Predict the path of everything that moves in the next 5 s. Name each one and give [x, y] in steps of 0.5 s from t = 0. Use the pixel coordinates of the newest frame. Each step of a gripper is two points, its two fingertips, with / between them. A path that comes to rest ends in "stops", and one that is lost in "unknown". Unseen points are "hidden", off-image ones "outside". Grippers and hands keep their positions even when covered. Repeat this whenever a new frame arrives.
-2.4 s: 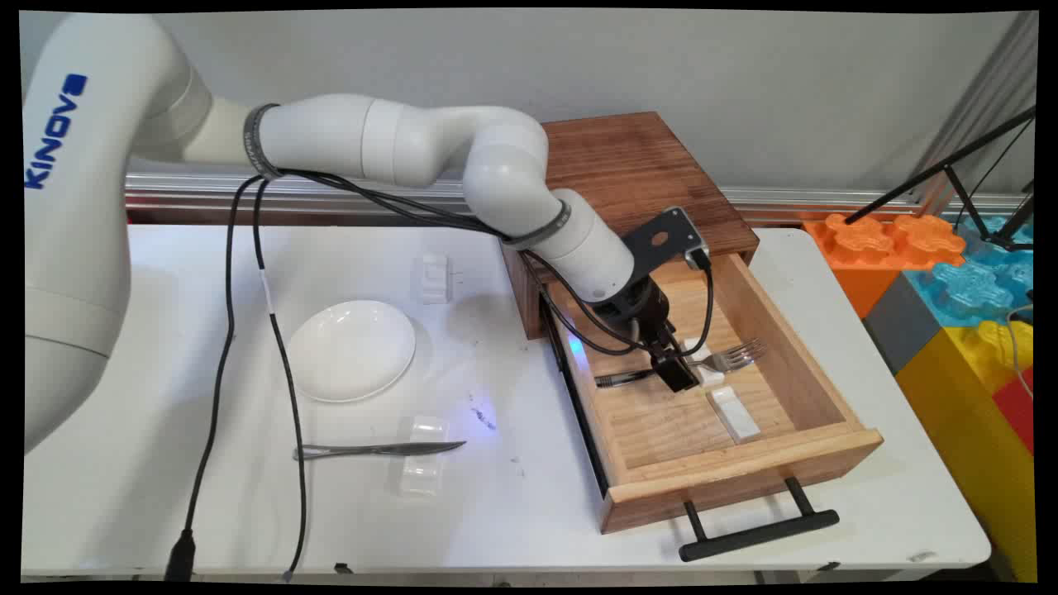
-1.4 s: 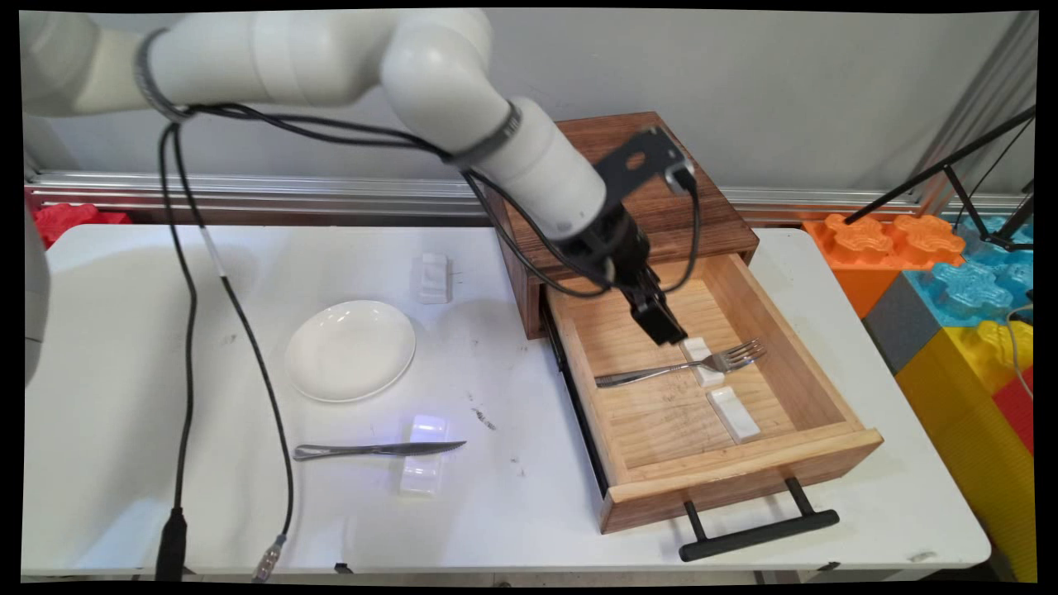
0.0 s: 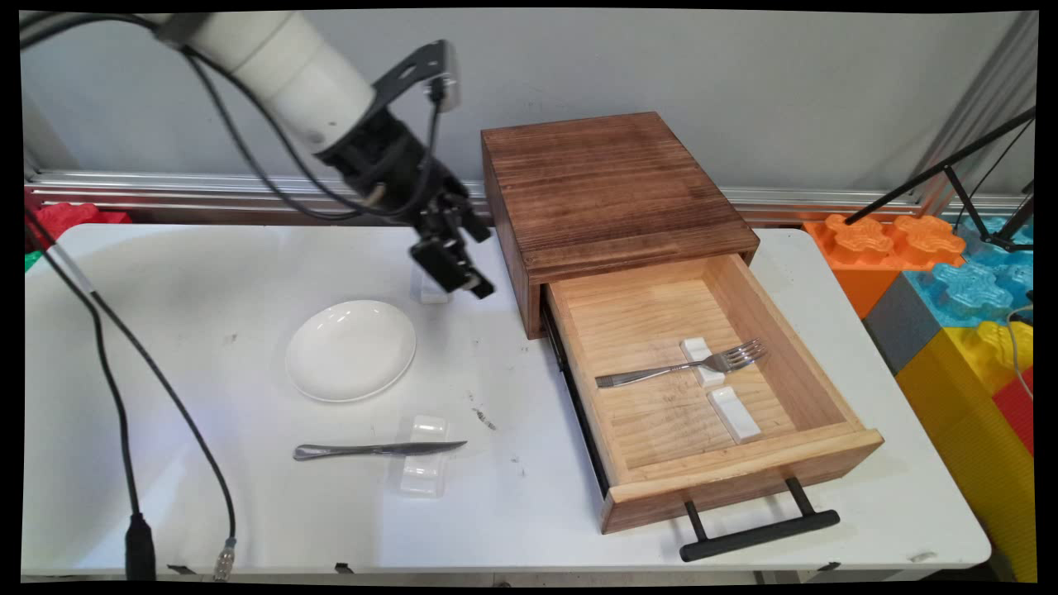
black two-finger gripper: [486, 293]/[484, 235] [425, 317]/[431, 259] [375, 353]/[387, 294] [347, 385]/[364, 323] [334, 418]/[352, 354] [341, 444]/[361, 379] [349, 459]/[367, 393] [355, 469]/[371, 402] [360, 478]/[375, 412] [373, 476]/[385, 424] [378, 462]/[382, 445]

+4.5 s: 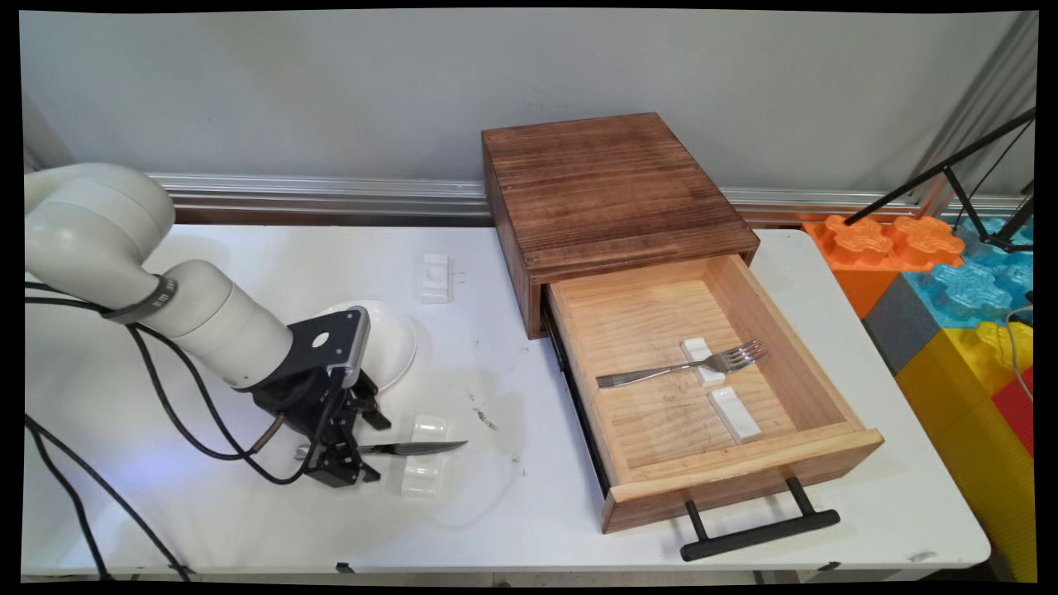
silver table knife: [380, 450] [380, 451] [380, 446] [381, 425] [386, 396] [400, 368] [445, 362] [517, 362] [583, 362] [649, 362] [700, 365]
black two-finger gripper: [374, 476]/[385, 425] [378, 461]/[382, 446] [379, 454]/[382, 443] [380, 434]/[383, 420] [386, 406]/[389, 391] [401, 380]/[404, 365] [448, 374]/[448, 357] [519, 375]/[517, 357] [584, 375]/[581, 357] [650, 374]/[646, 357] [701, 377]/[696, 360]

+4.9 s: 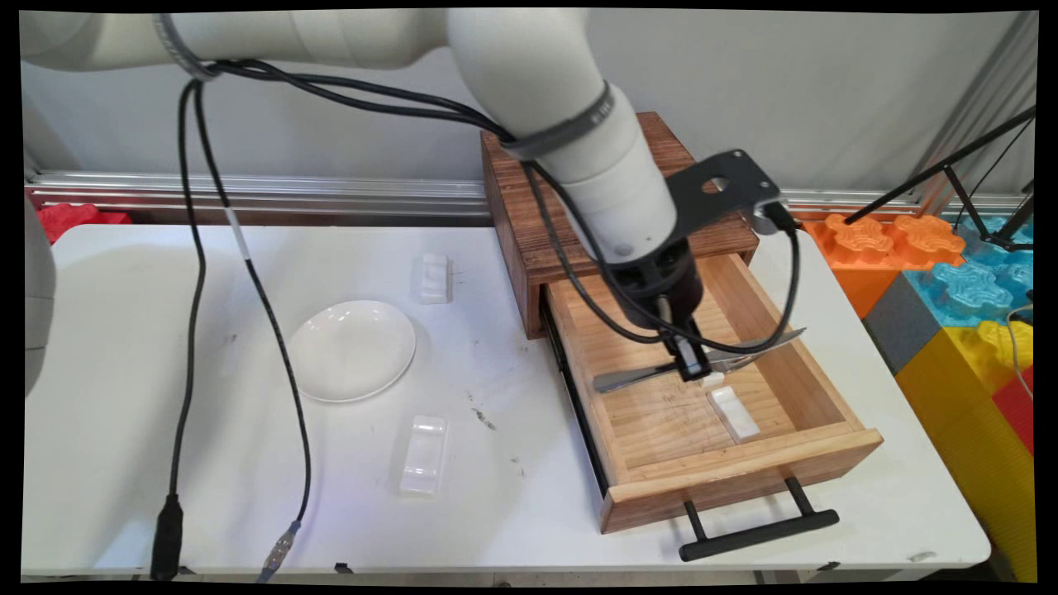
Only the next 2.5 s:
silver table knife: [698, 362] [707, 373] [716, 384] [716, 394] [714, 404] [712, 413]
black two-finger gripper: [698, 374]/[693, 357] [709, 386]/[704, 369] [721, 398]/[716, 382] [720, 409]/[715, 392] [717, 419]/[712, 402] [714, 428]/[709, 412]

